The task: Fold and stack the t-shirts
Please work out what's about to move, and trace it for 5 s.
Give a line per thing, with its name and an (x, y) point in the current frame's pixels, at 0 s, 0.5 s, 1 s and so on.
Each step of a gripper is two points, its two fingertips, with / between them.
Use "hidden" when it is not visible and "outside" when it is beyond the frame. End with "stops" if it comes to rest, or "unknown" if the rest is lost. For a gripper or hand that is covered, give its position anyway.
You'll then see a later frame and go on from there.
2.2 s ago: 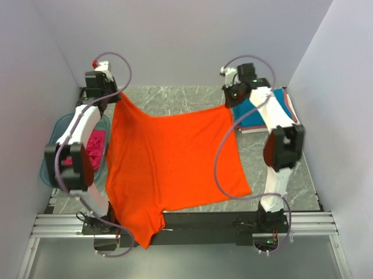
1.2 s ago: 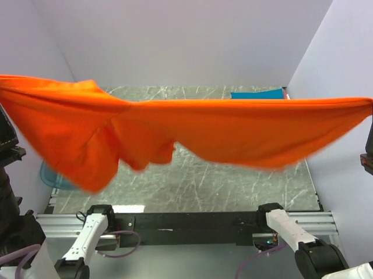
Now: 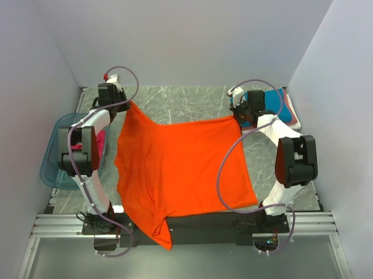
orange t-shirt: (178, 170) (181, 140) (178, 129) (180, 151) (181, 157) (182, 163) (184, 104) (177, 154) (171, 170) (176, 164) (177, 159)
robot's left gripper: (130, 104)/(130, 104) (109, 80)/(109, 80) (13, 84)/(13, 84) (95, 72)/(95, 72) (138, 111)/(138, 111) (136, 99)/(136, 99) (70, 79)/(70, 79) (28, 82)/(28, 82) (129, 95)/(129, 95) (137, 106)/(137, 106) (131, 104)/(131, 104)
robot's right gripper: (235, 117)/(235, 117) (251, 92)/(251, 92) (350, 98)/(350, 98) (274, 94)/(274, 94) (242, 126)/(242, 126) (241, 116)/(241, 116) (298, 78)/(298, 78) (356, 97)/(356, 97) (255, 113)/(255, 113) (243, 115)/(243, 115) (238, 105)/(238, 105)

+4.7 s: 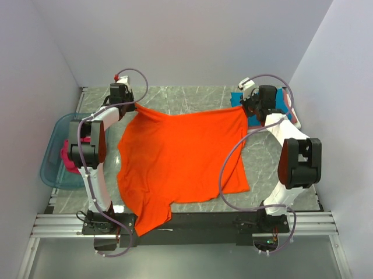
orange t-shirt: (178, 161) (177, 158) (177, 156) (177, 157) (177, 157) (179, 149) (184, 133) (186, 119) (193, 162) (187, 173) (184, 167)
robot's left gripper: (134, 105)/(134, 105) (128, 94)/(128, 94) (125, 91)/(125, 91) (129, 94)/(129, 94) (126, 97)/(126, 97) (127, 100)/(127, 100) (116, 93)/(116, 93) (34, 82)/(34, 82) (59, 74)/(59, 74) (140, 110)/(140, 110) (138, 100)/(138, 100)
robot's right gripper: (243, 107)/(243, 107) (233, 106)/(233, 106) (232, 103)/(232, 103) (232, 103)/(232, 103) (229, 104)/(229, 104) (230, 106)/(230, 106) (239, 100)/(239, 100) (345, 78)/(345, 78) (320, 84)/(320, 84) (242, 117)/(242, 117) (237, 105)/(237, 105)

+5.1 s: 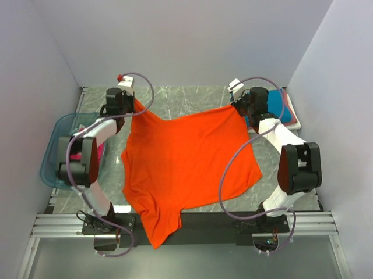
orange t-shirt: (184, 165) (181, 154) (184, 113) (184, 148) (183, 166) (181, 149) (164, 136) (183, 193) (177, 193) (185, 170) (185, 162)
robot's left gripper: (134, 101)/(134, 101) (120, 97)/(120, 97) (39, 75)/(39, 75) (123, 67)/(123, 67) (140, 111)/(140, 111) (118, 92)/(118, 92) (14, 121)/(14, 121) (22, 124)/(22, 124) (125, 112)/(125, 112) (131, 106)/(131, 106) (125, 97)/(125, 97)
robot's right gripper: (237, 104)/(237, 104) (228, 95)/(228, 95) (342, 67)/(342, 67) (264, 79)/(264, 79) (241, 117)/(241, 117) (240, 103)/(240, 103) (337, 99)/(337, 99) (347, 115)/(347, 115) (241, 121)/(241, 121) (232, 114)/(232, 114) (238, 107)/(238, 107)

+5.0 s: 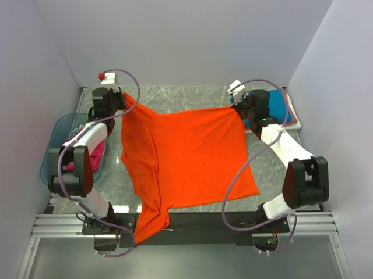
orange t-shirt: (185, 162) (182, 142) (185, 141) (194, 172) (186, 174) (179, 161) (172, 151) (171, 148) stops
robot's left gripper: (124, 96)/(124, 96) (121, 97)/(121, 97) (75, 106)/(75, 106) (67, 112)/(67, 112) (135, 106)/(135, 106) (137, 103)/(137, 103) (124, 89)/(124, 89) (124, 90)/(124, 90) (128, 96)/(128, 96) (121, 97)/(121, 97) (120, 96)/(120, 96)
robot's right gripper: (239, 106)/(239, 106) (241, 106)/(241, 106) (304, 92)/(304, 92) (325, 102)/(325, 102) (262, 104)/(262, 104) (242, 110)/(242, 110) (237, 97)/(237, 97) (233, 97)/(233, 97) (237, 94)/(237, 94) (232, 101)/(232, 101) (226, 96)/(226, 96)

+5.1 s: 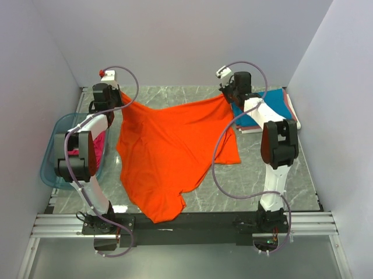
robot's left gripper: (120, 95)/(120, 95) (119, 93)/(119, 93) (119, 95)/(119, 95) (120, 98)/(120, 98) (124, 103)/(124, 103) (128, 106)/(128, 106) (123, 111)/(123, 111) (123, 114)/(123, 114) (125, 118)/(125, 118) (127, 119)/(127, 119) (129, 126)/(129, 126)
robot's right gripper: (226, 95)/(226, 95) (224, 93)/(224, 93) (222, 94)/(222, 94) (224, 101)/(224, 101) (225, 100)/(225, 100) (225, 102)/(225, 102) (228, 101)/(228, 101) stops

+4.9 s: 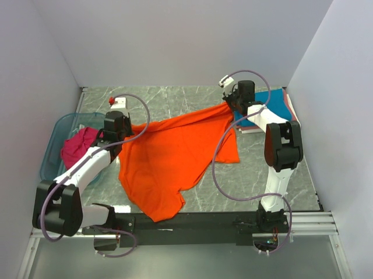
robot's left gripper: (128, 124)/(128, 124) (131, 130)/(131, 130) (132, 131)/(132, 131) (134, 135)/(134, 135) (133, 137)/(133, 137) (134, 141)/(134, 141) (131, 148)/(137, 147) (121, 151)/(136, 141) (123, 167)/(134, 153) (125, 172)/(135, 158) (129, 183)/(139, 167)
robot's right gripper: (230, 103)/(230, 103) (230, 104)/(230, 104) (231, 107)/(231, 107) (231, 110)/(232, 110) (229, 108)/(238, 99) (229, 117)/(237, 109) (230, 121)/(238, 112) (232, 155)/(233, 143) (224, 167)/(222, 155) (224, 161)/(224, 161) (240, 176)/(240, 176)

